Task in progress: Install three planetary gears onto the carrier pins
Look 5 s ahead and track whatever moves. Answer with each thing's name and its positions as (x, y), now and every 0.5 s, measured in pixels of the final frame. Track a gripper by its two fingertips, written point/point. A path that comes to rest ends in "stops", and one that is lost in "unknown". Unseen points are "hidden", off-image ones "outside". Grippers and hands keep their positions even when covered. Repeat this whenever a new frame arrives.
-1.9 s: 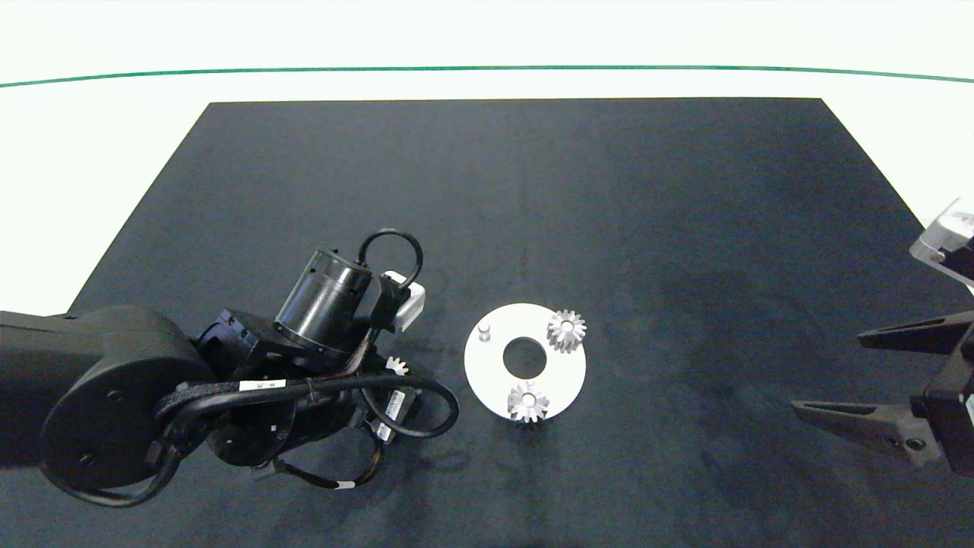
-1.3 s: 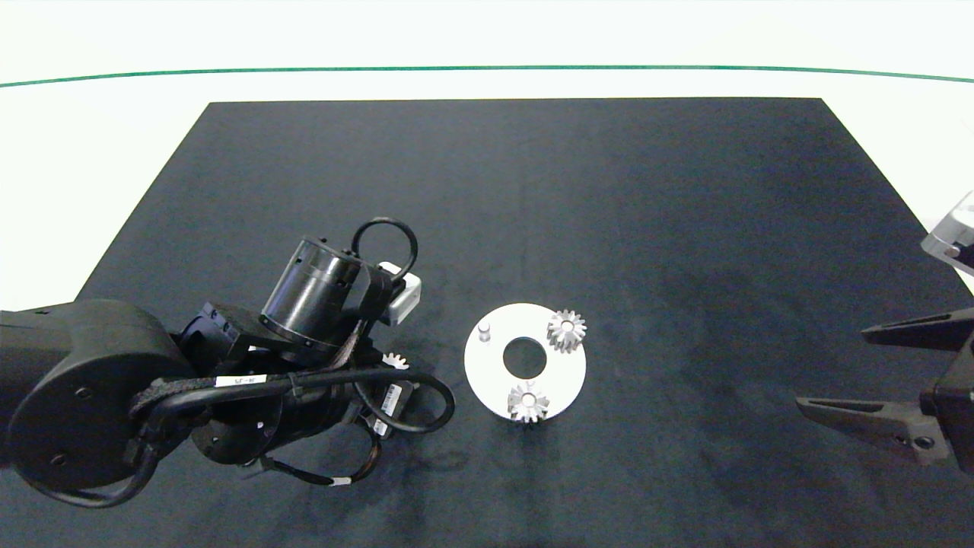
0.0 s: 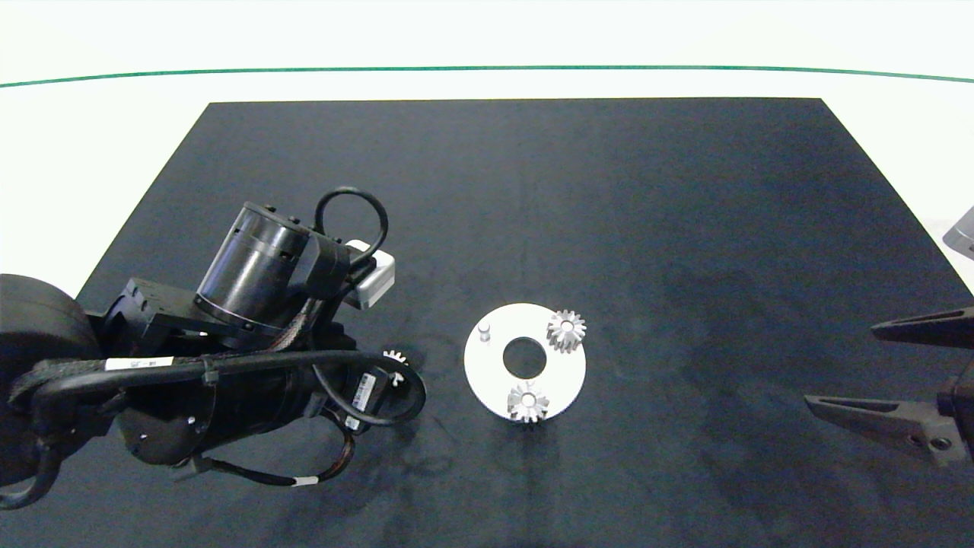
robot's left gripper: (366, 359)/(366, 359) (324, 335)/(403, 382) (346, 343)/(421, 389) (349, 347)/(421, 394) (344, 340)/(417, 383) (342, 342)/(415, 384) (341, 338)/(412, 382) (344, 336)/(416, 376) (330, 351)/(397, 388) (336, 353)/(392, 384) (350, 352)/(395, 377)

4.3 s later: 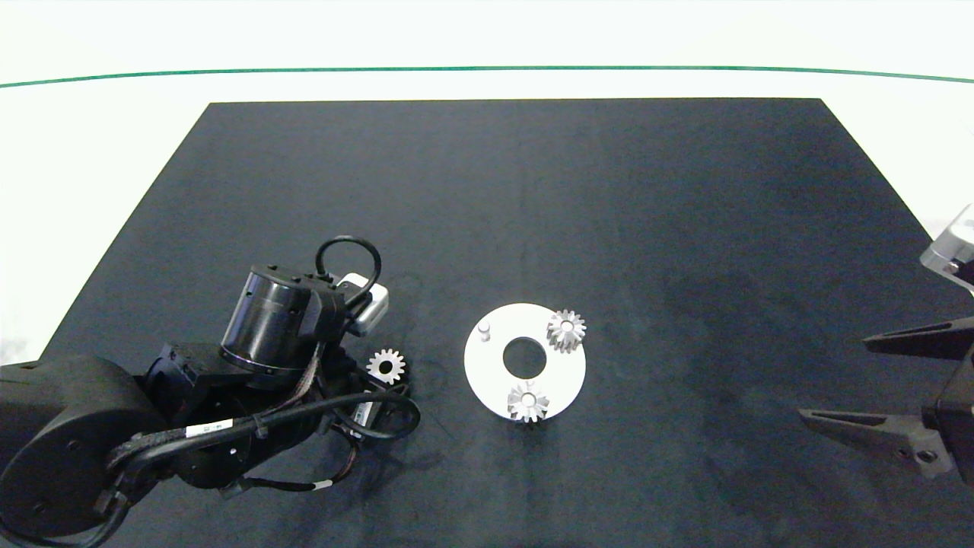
robot's left gripper: (333, 352)/(393, 385) (346, 350)/(395, 377) (356, 356)/(393, 376) (363, 359)/(389, 374) (369, 362)/(384, 371) (373, 365)/(379, 368) (375, 366)/(375, 366) (388, 362)/(388, 362) (390, 354)/(390, 354) (381, 339)/(381, 339) (378, 340)/(378, 340)

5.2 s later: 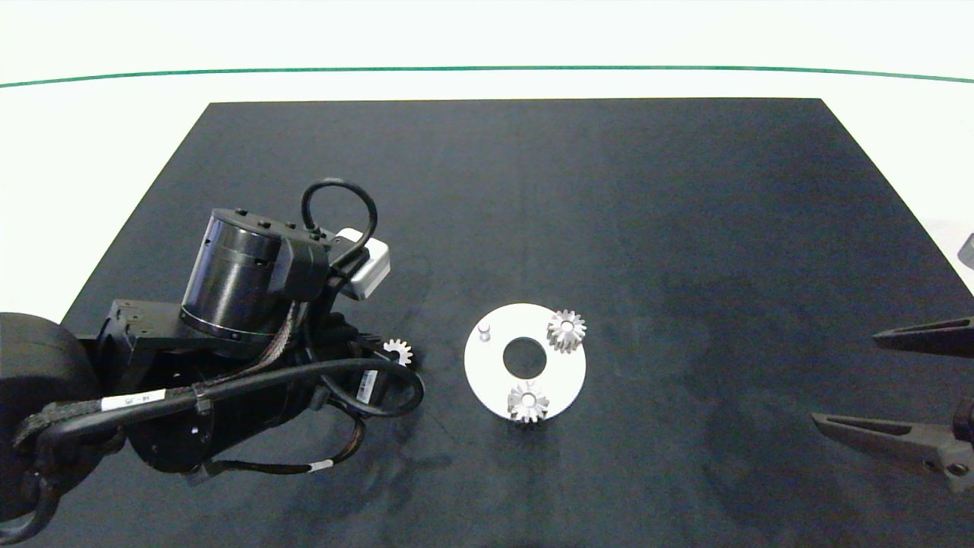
robot's left gripper: (373, 340)/(373, 340) (324, 319)/(404, 359) (318, 327)/(399, 368) (318, 336)/(401, 371) (325, 346)/(407, 379) (337, 344)/(417, 376) (349, 345)/(426, 377) (355, 344)/(431, 374) (363, 340)/(428, 364) (365, 347)/(419, 366) (372, 347)/(414, 362)

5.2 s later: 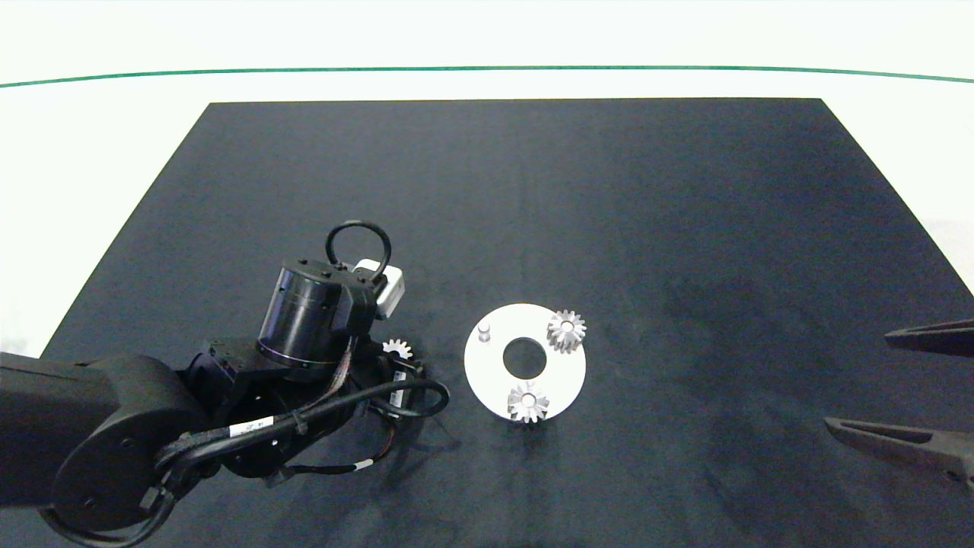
small silver gear: (396, 356) (394, 356) (394, 356) (396, 348) (402, 335) (432, 322) (457, 315) (472, 317) (484, 322) stops
robot's left gripper: (375, 348)/(411, 361) (379, 352)/(404, 362) (385, 354)/(398, 359) (390, 345)/(398, 349) (395, 333)/(404, 336) (434, 319)/(443, 323) (456, 314)/(465, 318) (469, 313)/(478, 319) (477, 316)/(485, 322) stops
robot's right gripper: (828, 417)/(888, 334) (828, 417)/(889, 334) (828, 417)/(889, 334) (831, 417)/(891, 334) (839, 413)/(900, 329) (867, 408)/(929, 320) (896, 409)/(957, 316) (898, 409)/(958, 316) (898, 409)/(958, 316) (897, 412)/(957, 319) (897, 418)/(956, 323)

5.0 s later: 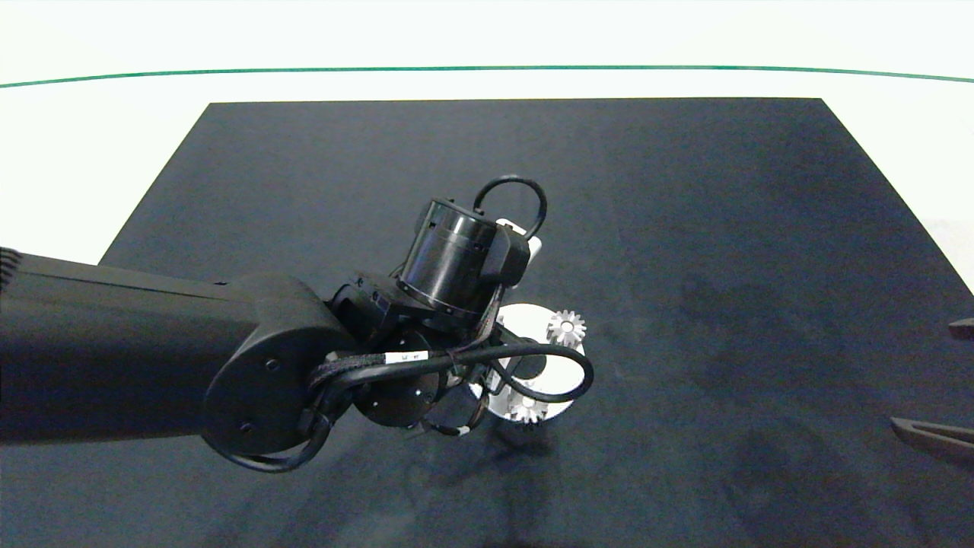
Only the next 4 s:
robot's left gripper: (479, 317)/(487, 322) (475, 316)/(483, 321) (478, 317)/(486, 323) (450, 295)/(520, 344) (450, 295)/(520, 343) (420, 291)/(494, 346) (195, 284)/(301, 344) outside outside
robot's right gripper: (897, 418)/(956, 323) (897, 421)/(956, 326) (898, 421)/(956, 326) (897, 421)/(955, 326) (897, 421)/(955, 326) (901, 419)/(960, 324) (945, 400)/outside outside outside

